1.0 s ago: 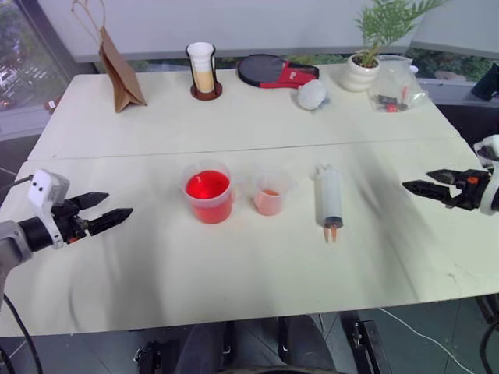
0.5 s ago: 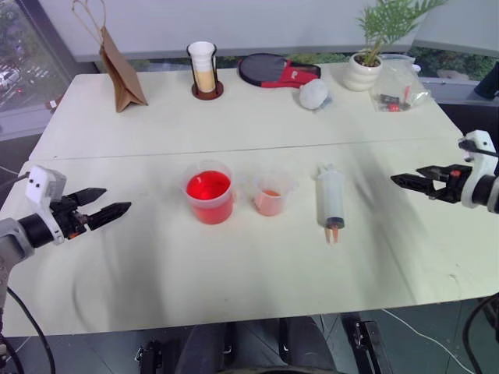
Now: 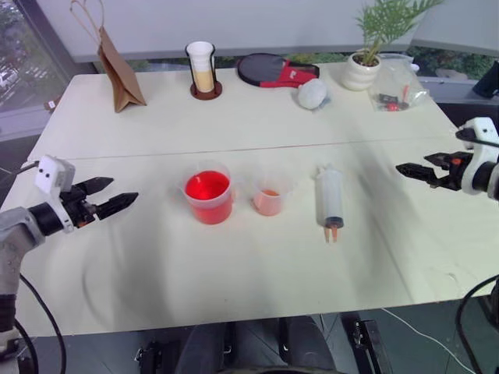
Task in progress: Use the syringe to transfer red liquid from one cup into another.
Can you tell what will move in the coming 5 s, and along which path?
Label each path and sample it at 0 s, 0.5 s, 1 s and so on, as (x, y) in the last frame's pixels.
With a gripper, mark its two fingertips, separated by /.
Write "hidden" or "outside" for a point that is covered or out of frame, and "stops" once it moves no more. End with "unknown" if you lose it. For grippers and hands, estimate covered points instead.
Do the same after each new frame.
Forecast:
large clear plastic syringe: (331, 199) (331, 199) (331, 199) (317, 120) (261, 41) (201, 114) (191, 144) (191, 148) (193, 139) (191, 134) (217, 103)
left gripper: (114, 179)/(139, 194) (150, 153)/(162, 187) (165, 150)/(175, 187) (155, 136)/(169, 169) (137, 117)/(152, 149) (136, 108)/(150, 145) (149, 80)/(162, 119) (175, 82)/(180, 107) (183, 86)/(184, 94) (180, 72)/(181, 80) (164, 89)/(169, 102)
right gripper: (395, 168)/(423, 157) (343, 164)/(357, 161) (318, 192)/(342, 192) (316, 194)/(335, 191) outside (188, 123)/(207, 105) (180, 153)/(198, 135) (178, 159)/(197, 141) (180, 149)/(200, 132) (179, 147)/(199, 132) (203, 110)/(227, 97)

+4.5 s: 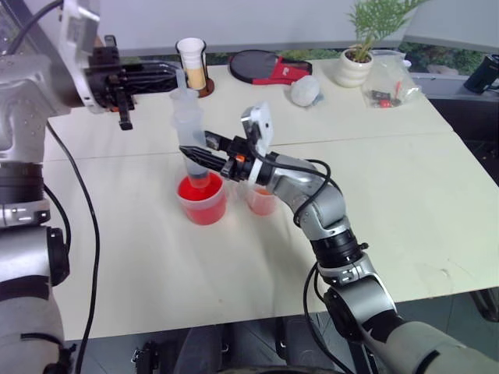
large clear plastic syringe: (191, 134) (217, 103) (243, 72) (259, 101) (270, 118) (276, 118) (280, 122) (278, 128) (278, 129) (362, 41) (356, 175)
left gripper: (180, 72)/(181, 80) (164, 89)/(169, 102) (148, 106)/(157, 123) (196, 79)/(204, 98) (245, 27)/(254, 48) (276, 47)/(279, 59) (285, 60)/(286, 68) (282, 74)/(283, 82) (285, 61)/(284, 83) (203, 100)/(208, 122) (234, 180)/(236, 210)
right gripper: (179, 147)/(199, 132) (203, 110)/(227, 97) (228, 74)/(255, 61) (245, 114)/(269, 101) (257, 133)/(279, 120) (261, 132)/(284, 120) (265, 134)/(288, 122) (265, 136)/(287, 122) (264, 133)/(287, 120) (359, 20)/(385, 19) (344, 167)/(363, 164)

